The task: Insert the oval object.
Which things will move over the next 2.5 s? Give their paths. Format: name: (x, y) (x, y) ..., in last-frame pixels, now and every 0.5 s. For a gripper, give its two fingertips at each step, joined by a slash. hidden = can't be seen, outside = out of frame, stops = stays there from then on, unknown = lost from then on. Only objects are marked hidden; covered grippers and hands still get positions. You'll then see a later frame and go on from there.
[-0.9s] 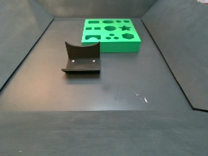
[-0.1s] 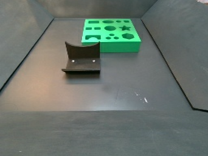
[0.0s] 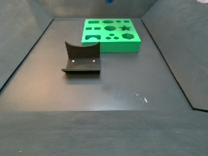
blue oval peg: (109, 1) (106, 6) (108, 11) (108, 12) (108, 15) (110, 19)
robot gripper: outside outside (110, 9)/(107, 7) (109, 10)/(108, 8) (107, 15)/(108, 12) (110, 19)/(110, 17)

